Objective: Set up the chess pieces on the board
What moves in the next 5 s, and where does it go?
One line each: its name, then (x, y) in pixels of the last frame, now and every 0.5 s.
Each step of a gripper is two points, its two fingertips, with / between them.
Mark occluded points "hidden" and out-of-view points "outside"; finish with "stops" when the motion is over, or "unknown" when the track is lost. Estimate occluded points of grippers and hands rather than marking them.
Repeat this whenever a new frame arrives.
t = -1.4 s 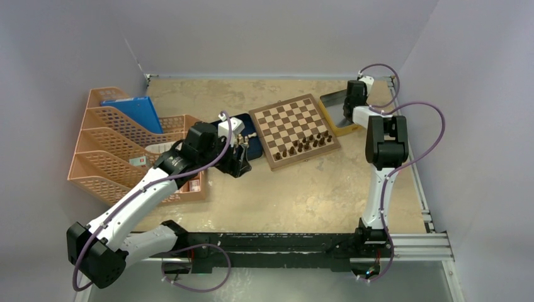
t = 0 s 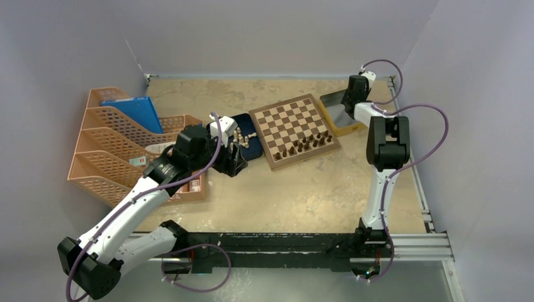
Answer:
robot's left gripper: (232, 154)/(247, 163) (231, 153)/(246, 162) (231, 154)/(246, 163) (230, 154)/(245, 163) (230, 154)/(245, 163) (230, 154)/(245, 163) (230, 154)/(245, 163) (239, 150)/(251, 163) (259, 152)/(261, 169) (260, 146)/(258, 164) (262, 153)/(258, 168)
robot's right gripper: (349, 100)/(356, 103) (345, 103)/(354, 105) (344, 105)/(351, 107) (346, 99)/(353, 101) (347, 102)/(352, 103) (351, 105)/(353, 105) (352, 106)/(354, 106) (334, 96)/(336, 97) (283, 125)/(284, 125) (265, 157)/(266, 156) (263, 161)/(264, 160)

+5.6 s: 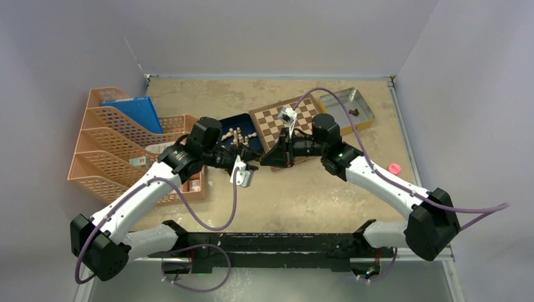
dark chess pawn: (259, 160) (258, 155) (261, 144) hidden hidden hidden hidden hidden (289, 146) stops
robot's left gripper: (262, 157)/(259, 168) (261, 152)/(260, 156) (264, 142)/(265, 146) (262, 138)/(267, 152) (236, 143)/(249, 157) (225, 155)/(240, 167) stops
robot's right gripper: (260, 162)/(261, 161) (260, 154)/(261, 154) (263, 141)/(263, 141) (264, 139)/(265, 139) (277, 120)/(279, 120) (281, 129)/(283, 129) (284, 137)/(286, 137) (289, 136)/(290, 135) (289, 140)/(291, 140) stops

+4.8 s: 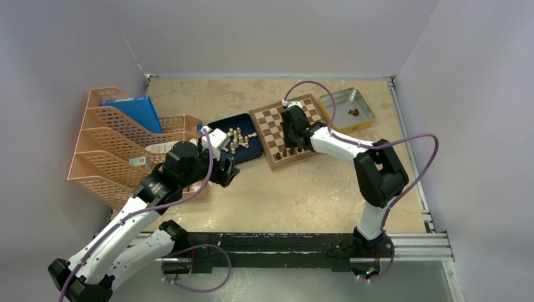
robot's left gripper: (223, 157)/(239, 169) (223, 158)/(239, 170) (223, 158)/(239, 170) (223, 158)/(239, 170) (225, 159)/(242, 171) (227, 161)/(242, 172) (228, 161)/(243, 173) stops
robot's right gripper: (288, 142)/(291, 141) (287, 143)/(290, 142) (286, 144)/(291, 143) (285, 133)/(291, 132) (325, 100)/(332, 101) (346, 101)/(355, 104) (344, 104)/(359, 105) (344, 106)/(360, 108) (342, 109)/(358, 111) (342, 111)/(353, 112) (340, 112)/(349, 112)

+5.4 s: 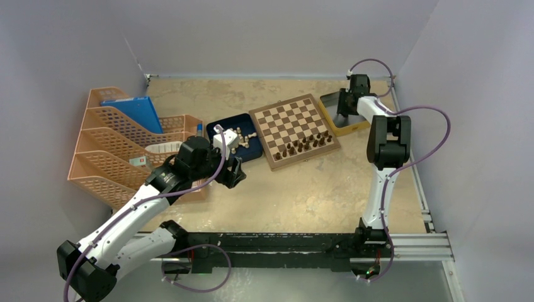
robot's left gripper: (232, 164)/(245, 175) (232, 164)/(245, 175) (232, 164)/(245, 175) (233, 164)/(246, 174) (244, 139)/(258, 143) (255, 126)/(266, 128) (241, 118)/(250, 118) (250, 113)/(255, 114) (256, 122)/(259, 121) (259, 124)/(262, 124) (261, 126)/(262, 126)
robot's right gripper: (339, 112)/(347, 113) (343, 113)/(347, 113) (343, 114)/(347, 114) (344, 109)/(348, 110) (319, 98)/(323, 98) (305, 104)/(308, 104) (278, 119)/(280, 118) (265, 128)/(267, 125) (260, 132)/(262, 129) stops

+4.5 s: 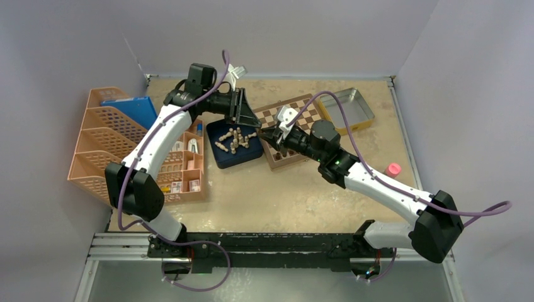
dark chess pawn: (259, 129) (260, 129) (260, 129) hidden hidden hidden hidden hidden (275, 149) hidden hidden
robot's left gripper: (259, 124)/(262, 124) (261, 126)/(262, 126) (259, 121)/(259, 121) (264, 115)/(265, 116) (270, 133)/(271, 134) (275, 141)/(276, 142) (273, 143)/(275, 144) (274, 146)/(275, 146) (275, 146)/(276, 147) (274, 147)/(277, 150) (274, 142)/(279, 146)
robot's right gripper: (259, 134)/(260, 131) (258, 134)/(260, 131) (259, 136)/(271, 122) (282, 133)/(302, 118) (307, 131)/(329, 119) (307, 129)/(330, 119) (308, 130)/(330, 120) (306, 130)/(329, 121) (306, 130)/(329, 121) (303, 130)/(326, 121) (288, 134)/(311, 124)

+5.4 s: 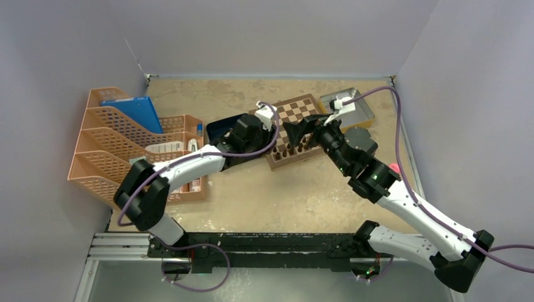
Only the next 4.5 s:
robot's left gripper: (267, 137)/(276, 142) (247, 139)/(264, 147) (231, 156)/(247, 167) (229, 157)/(245, 168) (226, 158)/(243, 169) stops
robot's right gripper: (285, 121)/(309, 114) (287, 104)/(312, 101) (310, 106)/(330, 102) (313, 116)/(326, 110) (312, 125)/(319, 120) (312, 128)/(317, 124) (311, 132)/(316, 127) (310, 129)/(315, 125) (312, 132)/(315, 128) (313, 132)/(316, 129)

